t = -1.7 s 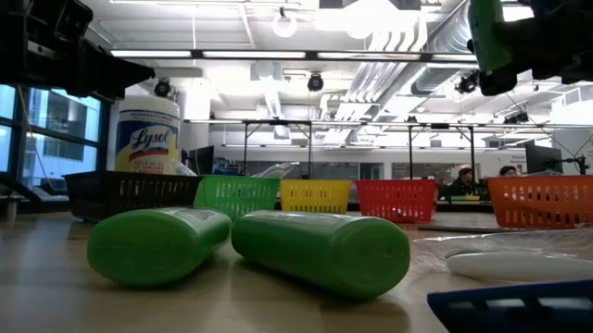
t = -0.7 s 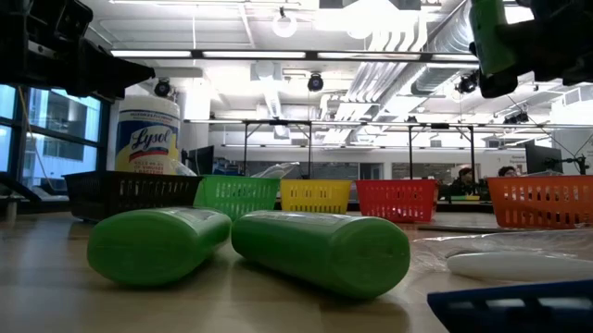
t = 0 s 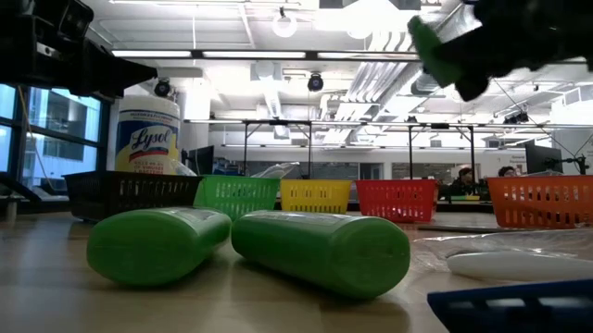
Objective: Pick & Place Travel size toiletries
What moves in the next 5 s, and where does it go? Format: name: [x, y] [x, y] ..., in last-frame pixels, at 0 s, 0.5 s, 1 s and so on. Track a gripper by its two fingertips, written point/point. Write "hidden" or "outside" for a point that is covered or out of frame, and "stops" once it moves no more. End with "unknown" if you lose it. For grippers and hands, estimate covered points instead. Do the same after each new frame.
small green bottle: [434, 51] [389, 93] [345, 135] [309, 172] [305, 183] [305, 196] stops
robot's right gripper: [431, 53]/[423, 65] [341, 88]/[344, 97] [303, 155]/[311, 162] [302, 170]/[311, 175] [299, 170]/[310, 176] [292, 150]/[302, 158] outside outside outside [480, 18]/[479, 18] [477, 30]/[477, 31]

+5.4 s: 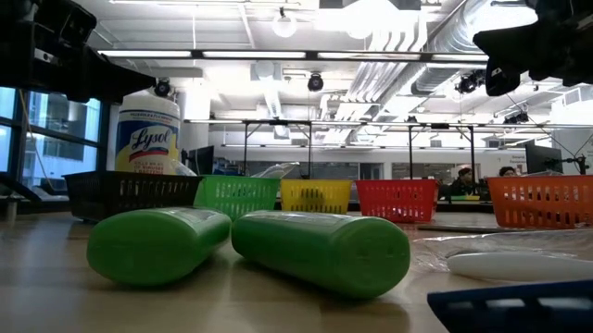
robot's left gripper: [152, 82]/[152, 82] [152, 82]/[152, 82] [149, 69]/[149, 69] [173, 36]/[173, 36] outside outside [1, 155]/outside outside outside outside outside
robot's right gripper: [476, 37]/[476, 38] [476, 41]/[475, 41] [475, 48]/[475, 49] [475, 48]/[475, 48] [477, 47]/[477, 47] [481, 45]/[480, 45] [481, 47]/[480, 47] stops

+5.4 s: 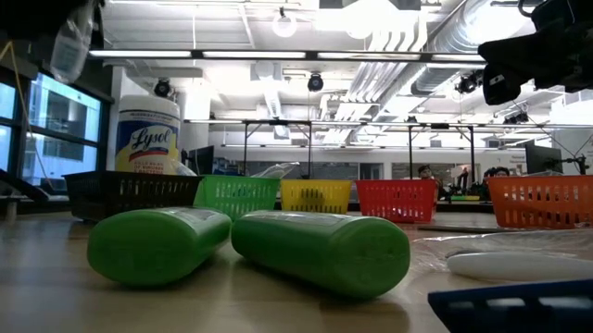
plastic-wrapped toothbrush: [78, 28] [90, 46] [110, 22] [173, 27] [245, 64] [248, 82] [230, 113] [240, 140] [259, 152] [260, 172] [261, 173]
robot's left gripper: outside [104, 27]/[102, 26] [130, 10]/[129, 9] [200, 10]/[199, 10] [260, 68]/[260, 67] [241, 87]/[241, 86] [232, 109]/[233, 108] [244, 134]/[246, 133] [260, 156]/[261, 155] [255, 163]/[262, 160] [258, 152]/[264, 149]

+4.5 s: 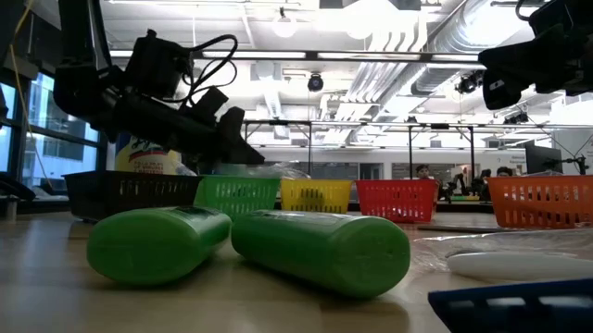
plastic-wrapped toothbrush: [260, 172] [261, 173] [261, 173] [261, 173] [261, 173] [261, 173] [261, 173] [260, 171] [276, 120] [244, 95] [208, 137]
robot's left gripper: [255, 163]/[262, 160] [258, 152]/[264, 149] [258, 137]/[262, 136] [278, 136]/[284, 138] [280, 159]/[286, 161] [277, 172]/[282, 176] [276, 177]/[278, 180] [275, 180]/[275, 181] [296, 125]/[296, 125] [255, 90]/[257, 88] [212, 116]/[214, 115]

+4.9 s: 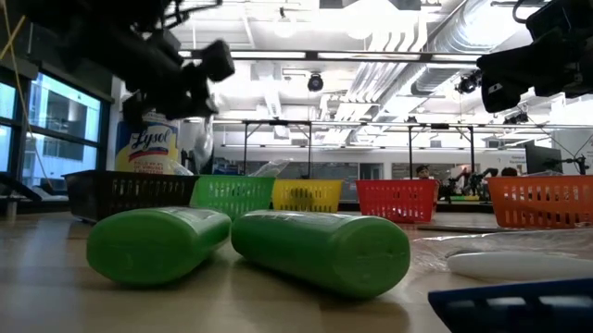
plastic-wrapped toothbrush: [205, 131] [220, 157] [221, 165] [224, 173] [226, 180] stops
robot's left gripper: [212, 110]/[215, 109] [225, 136]/[227, 135] [228, 146]/[235, 144] [222, 138]/[235, 134] [215, 36]/[223, 41] outside [169, 33]/[169, 33] [144, 53]/[144, 53] [143, 71]/[143, 71] [143, 81]/[143, 81] [143, 84]/[143, 84]
robot's right gripper: [480, 63]/[480, 63] [480, 63]/[480, 63] [480, 63]/[480, 63] [480, 63]/[480, 63] [480, 63]/[480, 63] [480, 63]/[480, 63] [480, 61]/[480, 62] [480, 64]/[480, 64] [479, 68]/[478, 68] [479, 79]/[479, 80] [479, 80]/[479, 80]

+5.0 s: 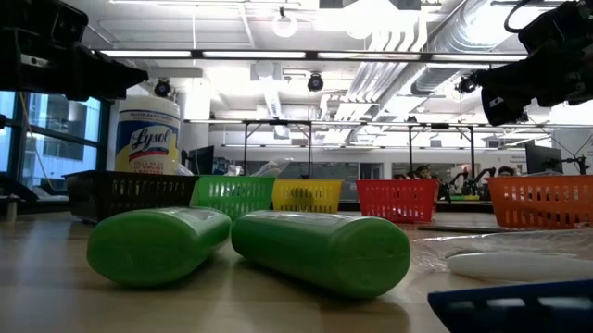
robot's left gripper: [143, 84]/[143, 84] [143, 84]/[143, 84] [138, 69]/[137, 69] [137, 67]/[136, 67] [137, 67]/[137, 67] [141, 72]/[141, 72] [143, 76]/[143, 76] [144, 76]/[144, 76] [144, 76]/[144, 76] [143, 79]/[143, 79] [142, 83]/[142, 83]
robot's right gripper: [479, 80]/[479, 80] [479, 80]/[479, 80] [474, 79]/[473, 79] [473, 79]/[473, 80] [474, 83]/[473, 83] [474, 83]/[474, 83] [475, 83]/[475, 83] [483, 79]/[482, 79] [479, 70]/[478, 70] [448, 35]/[448, 36] outside

